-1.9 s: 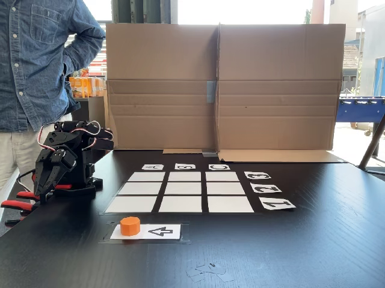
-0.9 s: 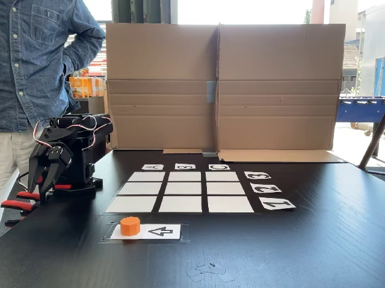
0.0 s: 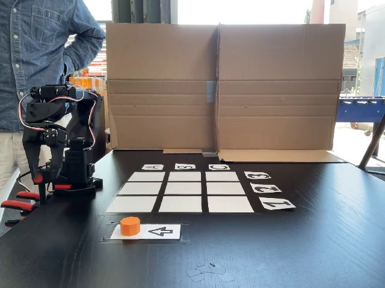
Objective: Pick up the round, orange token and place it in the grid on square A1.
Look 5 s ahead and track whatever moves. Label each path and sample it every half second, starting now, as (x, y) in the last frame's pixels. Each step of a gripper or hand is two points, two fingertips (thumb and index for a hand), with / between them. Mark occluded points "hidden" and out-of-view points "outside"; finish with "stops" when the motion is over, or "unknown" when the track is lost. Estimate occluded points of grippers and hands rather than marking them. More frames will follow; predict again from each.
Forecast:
black robot gripper: (35, 181)/(52, 182) (50, 184)/(72, 184) (65, 187)/(92, 186) (94, 199)/(129, 192) (110, 213)/(146, 205) (116, 220)/(152, 212) (117, 224)/(153, 216) (118, 229)/(154, 220) (119, 231)/(151, 223) (119, 231)/(146, 225) (119, 232)/(141, 228)

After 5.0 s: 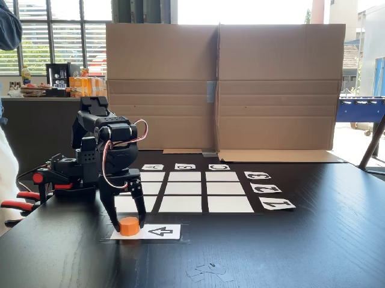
orange token: (129, 226) (129, 223) (129, 202) (125, 170) (122, 159) (119, 156) (118, 163) (119, 174) (121, 188) (122, 197) (126, 199)
black robot gripper: (119, 232)/(141, 228) (119, 228)/(142, 225) (118, 208)/(142, 204) (114, 176)/(137, 172) (112, 165)/(134, 160) (110, 161)/(130, 155) (109, 169)/(128, 162) (110, 179)/(129, 175) (112, 192)/(130, 188) (113, 201)/(132, 197) (117, 204)/(136, 199)

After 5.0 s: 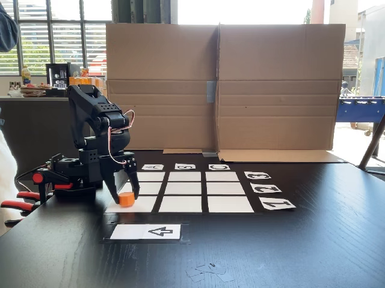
black robot gripper: (117, 204)/(136, 199) (120, 204)/(138, 200) (121, 205)/(141, 199) (121, 205)/(146, 197) (117, 195)/(146, 184) (109, 172)/(142, 160) (98, 141)/(133, 129) (74, 117)/(107, 107) (52, 134)/(77, 129) (48, 163)/(66, 160) (45, 176)/(53, 176)
human hand: outside outside outside outside outside outside (54, 140)/(57, 144) (65, 138)/(68, 142) (65, 137)/(69, 142) (64, 141)/(67, 145) outside

